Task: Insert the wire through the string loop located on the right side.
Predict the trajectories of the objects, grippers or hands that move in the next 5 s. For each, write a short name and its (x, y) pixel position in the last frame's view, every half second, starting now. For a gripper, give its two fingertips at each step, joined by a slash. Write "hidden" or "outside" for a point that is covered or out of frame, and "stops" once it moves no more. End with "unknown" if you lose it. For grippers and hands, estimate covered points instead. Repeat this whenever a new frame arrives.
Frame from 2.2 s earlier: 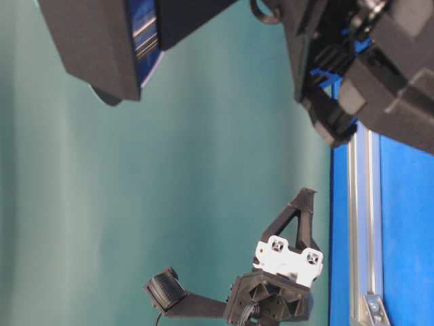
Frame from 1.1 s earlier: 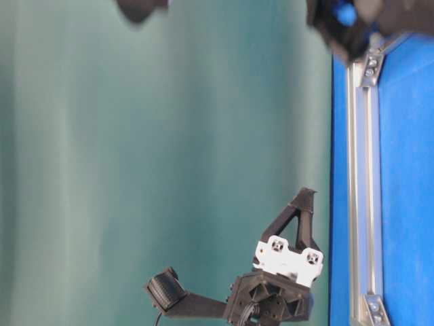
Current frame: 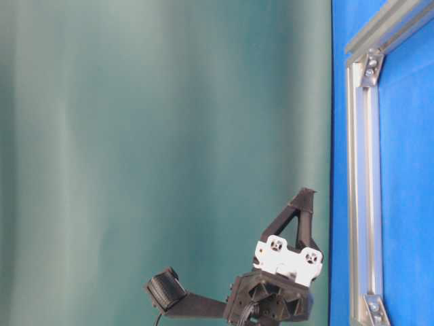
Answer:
left gripper: (310, 190)/(309, 190) (310, 190)/(309, 190) (310, 190)/(309, 190) (310, 190)/(309, 190) (310, 190)/(309, 190) (310, 190)/(309, 190) (310, 190)/(309, 190) (310, 190)/(309, 190) (312, 189)/(310, 189) (357, 185)/(354, 185) (402, 180)/(397, 181)

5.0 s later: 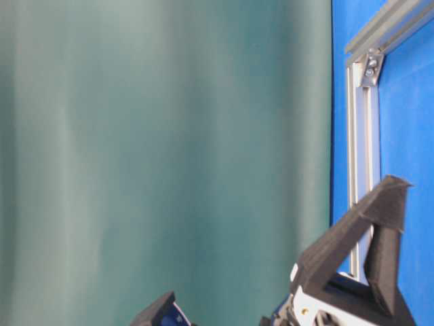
left gripper: (401, 180)/(397, 181) (380, 127)/(376, 129) (381, 56)/(377, 57) (381, 0)/(378, 1) outside outside outside outside outside outside outside

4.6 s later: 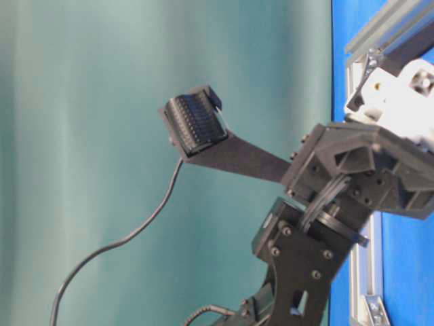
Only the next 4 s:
left gripper: outside outside outside (420, 273)/(414, 273) outside outside outside outside (359, 323)/(356, 322)

